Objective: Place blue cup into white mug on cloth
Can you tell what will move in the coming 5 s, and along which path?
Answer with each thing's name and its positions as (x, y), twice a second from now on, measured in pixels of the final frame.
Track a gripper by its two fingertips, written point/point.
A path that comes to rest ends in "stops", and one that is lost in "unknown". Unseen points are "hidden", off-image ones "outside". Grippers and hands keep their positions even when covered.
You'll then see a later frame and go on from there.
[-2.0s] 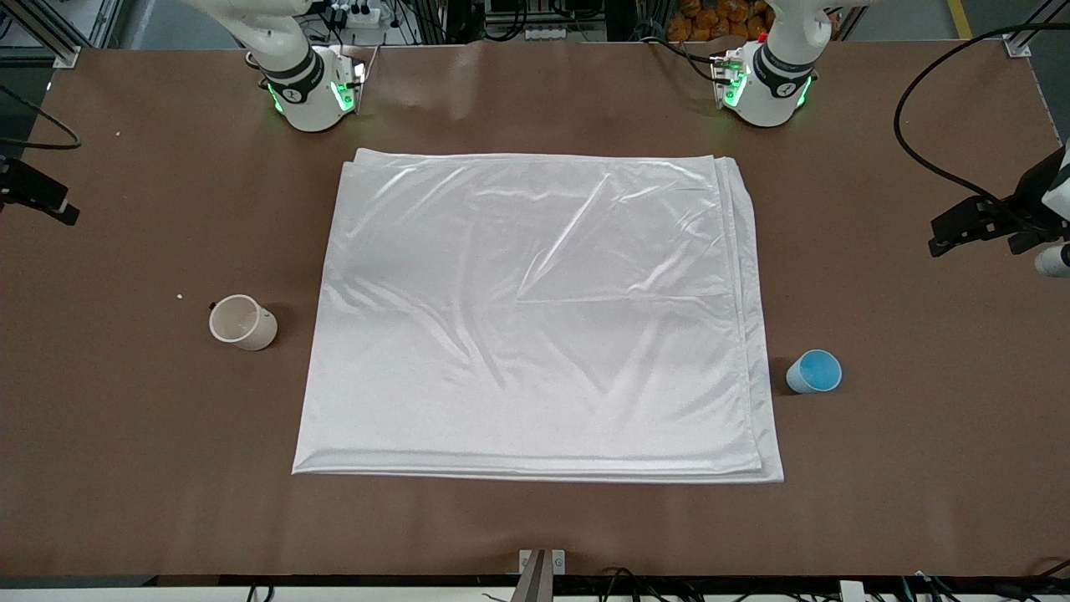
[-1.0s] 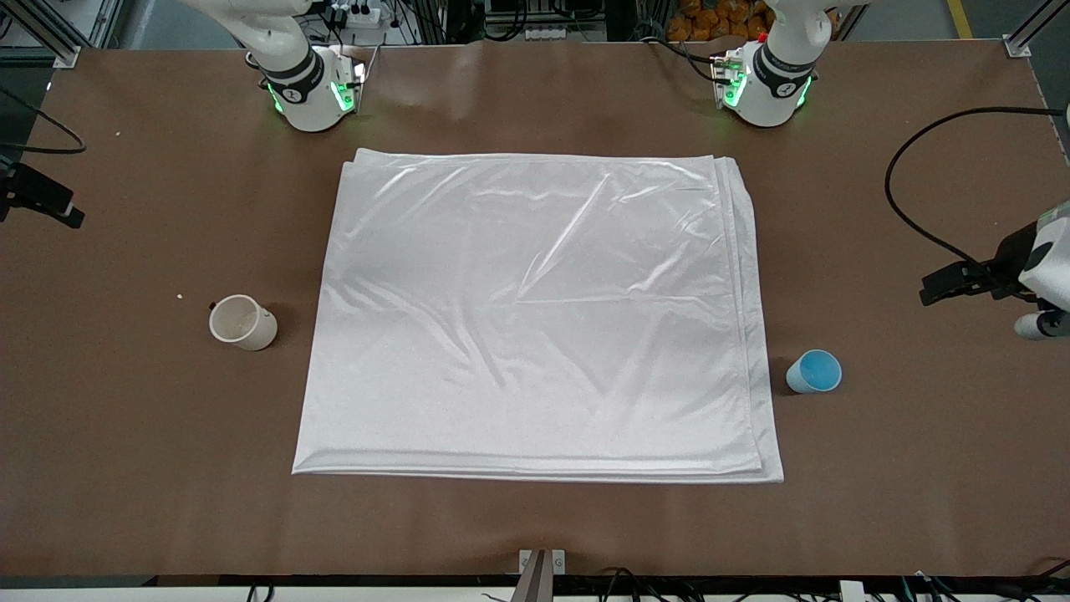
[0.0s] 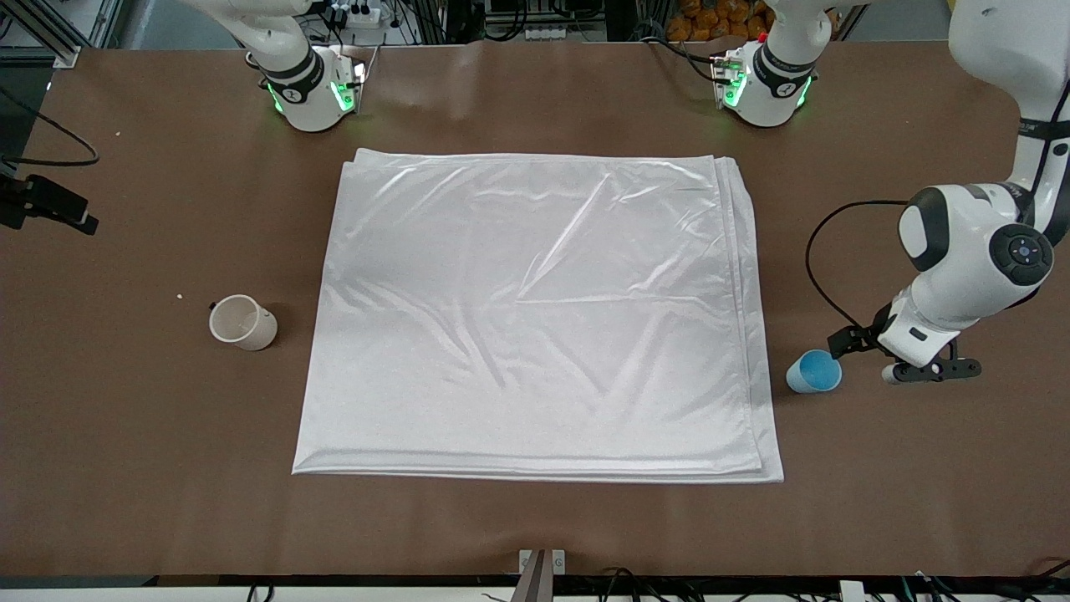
blue cup: (814, 371) (814, 371) (814, 371) (814, 370) (819, 363) (836, 352) (851, 336) (853, 327) (836, 316) (773, 299) (748, 293)
white mug: (242, 323) (242, 323) (242, 323) (242, 323) (242, 323) (242, 323) (242, 323) (244, 323) (244, 323) (238, 324) (264, 324)
robot's left gripper: (835, 355)/(883, 351) (819, 359)/(866, 356) (818, 366)/(859, 364) (814, 370)/(836, 369) (825, 371)/(827, 370) (839, 367)/(842, 367) (876, 339)/(879, 339) (873, 329)/(876, 330) (850, 326)/(853, 326) (779, 305)/(782, 305) (759, 298)/(762, 298)
robot's right gripper: (25, 223)/(93, 228) (54, 247)/(117, 239) (80, 260)/(135, 236) (118, 282)/(161, 245) (156, 306)/(187, 266) (174, 312)/(201, 272) (195, 307)/(218, 269) (219, 314)/(236, 277) (217, 316)/(229, 291) (219, 310)/(223, 302) (201, 317)/(204, 308)

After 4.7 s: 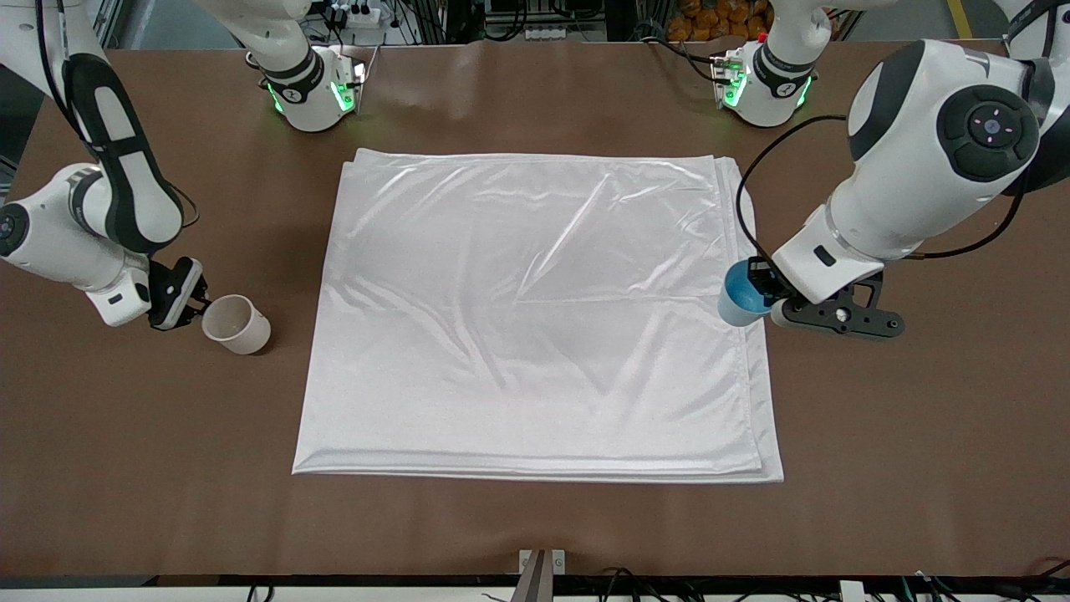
blue cup: (747, 293) (749, 293) (750, 293) (751, 293) (752, 295) (750, 296) (746, 295) (744, 295) (745, 296) (721, 288) (650, 276)
white mug: (236, 324) (283, 324) (331, 324) (396, 309) (466, 290) (500, 292) (507, 298) stops
robot's left gripper: (767, 301)/(770, 301) (761, 298)/(764, 299) (766, 300)/(769, 300) (775, 303)/(778, 303) (772, 303)/(775, 303) (770, 305)/(773, 305) (763, 303)/(766, 303) (763, 304)/(766, 304) (767, 305)/(770, 306) (749, 299)/(752, 299) (667, 271)/(670, 271)
robot's right gripper: (209, 315)/(213, 306) (210, 326)/(213, 317) (286, 330)/(287, 320) (363, 310)/(363, 300) (439, 281)/(440, 272) (469, 290)/(470, 281) (482, 296)/(482, 287) (485, 309)/(486, 278) (467, 313)/(470, 267) (383, 298)/(397, 246) (257, 266)/(285, 210)

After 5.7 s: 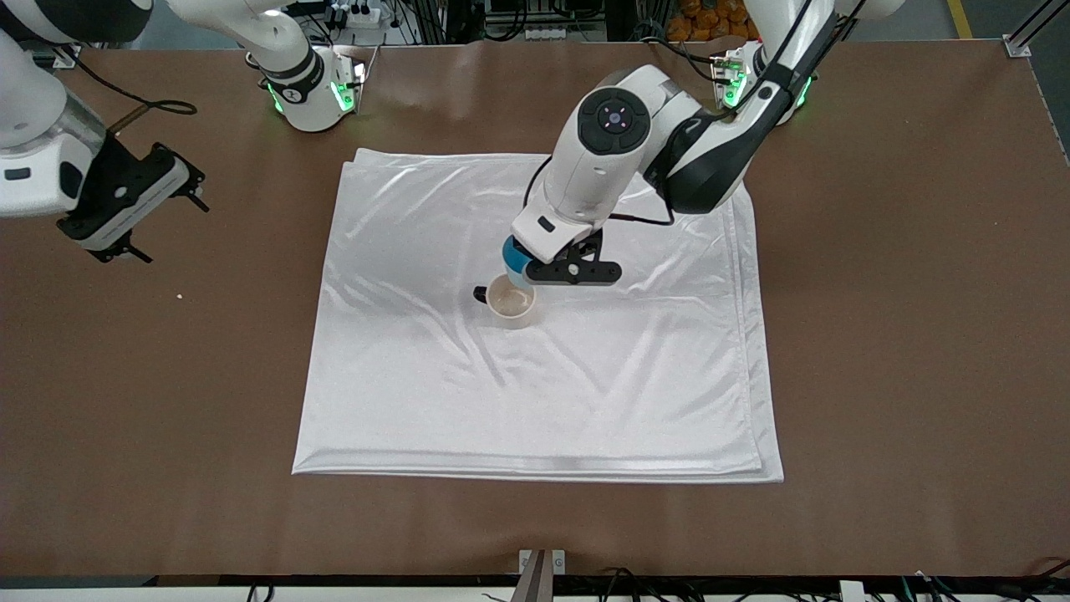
blue cup: (523, 259) (513, 265) (510, 280) (511, 290) stops
robot's left gripper: (544, 262)/(546, 262) (524, 256)/(526, 256) (528, 275)/(530, 275) (527, 286)/(529, 286) (514, 287)/(529, 289) (500, 298)/(552, 302) (647, 330)/(708, 319) (751, 335)/(809, 314) (812, 315)/(881, 308) (857, 283)/(925, 284) (851, 261)/(918, 263)
robot's right gripper: (148, 256)/(200, 209) (83, 250)/(148, 210) (68, 236)/(138, 206) (71, 234)/(143, 214) (79, 229)/(152, 219) (85, 227)/(156, 225) (91, 226)/(160, 226) (99, 229)/(165, 231) stops

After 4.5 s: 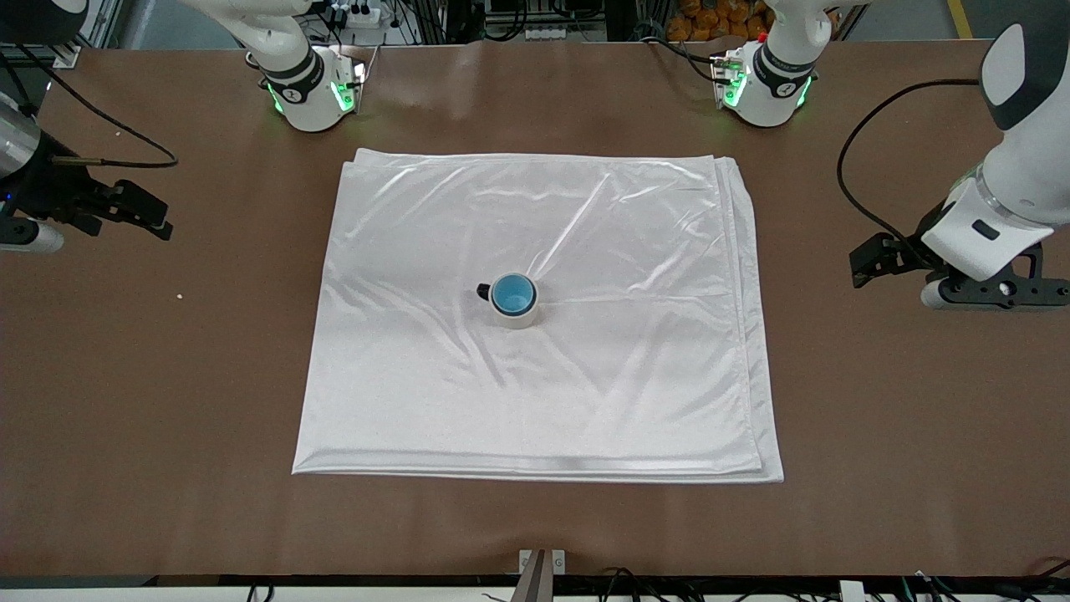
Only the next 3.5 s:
robot's left gripper: (857, 283)/(925, 284) (851, 261)/(918, 263) (855, 258)/(922, 259) (858, 255)/(928, 257) (871, 251)/(943, 252) (876, 246)/(949, 247) stops

